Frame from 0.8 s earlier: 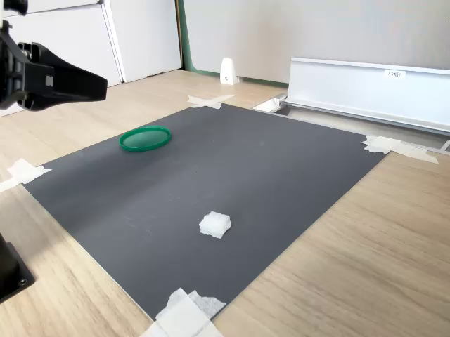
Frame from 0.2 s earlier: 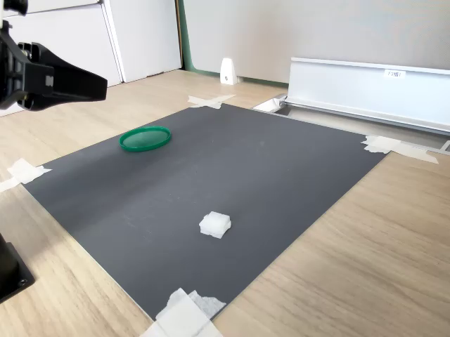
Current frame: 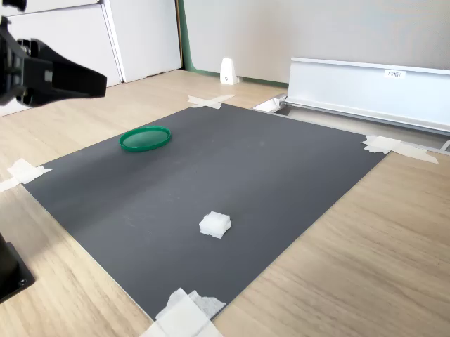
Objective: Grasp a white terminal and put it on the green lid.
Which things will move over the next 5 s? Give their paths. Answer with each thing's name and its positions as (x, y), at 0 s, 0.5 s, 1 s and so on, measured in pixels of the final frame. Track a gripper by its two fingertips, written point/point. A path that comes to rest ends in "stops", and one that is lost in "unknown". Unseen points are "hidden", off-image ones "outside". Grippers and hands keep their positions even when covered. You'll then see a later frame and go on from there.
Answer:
black robot gripper: (105, 85)/(105, 87) (113, 22)/(118, 21) (83, 56)/(110, 54) (67, 76)/(113, 74) (105, 58)/(160, 52) (118, 104)/(180, 105) (146, 190)/(209, 198) (164, 201)/(220, 210) (174, 187)/(232, 194) (192, 190)/(250, 195) (188, 214)/(243, 221)

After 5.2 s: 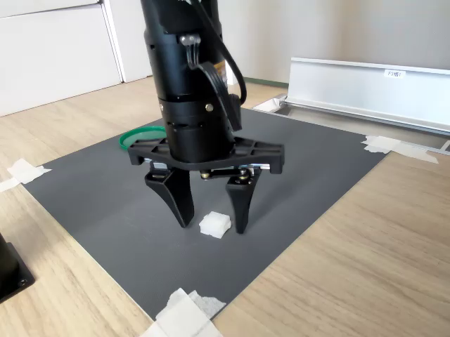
white terminal block: (215, 225) (215, 225) (208, 208) (183, 148) (141, 88) (138, 107) (143, 131) (144, 136) stops
black robot gripper: (186, 224)/(240, 231) (194, 228)/(235, 234) (191, 214)/(225, 217) (168, 154)/(200, 153) (128, 94)/(155, 90) (128, 112)/(150, 107) (134, 136)/(155, 131) (127, 138)/(161, 131) (142, 40)/(166, 29) outside outside

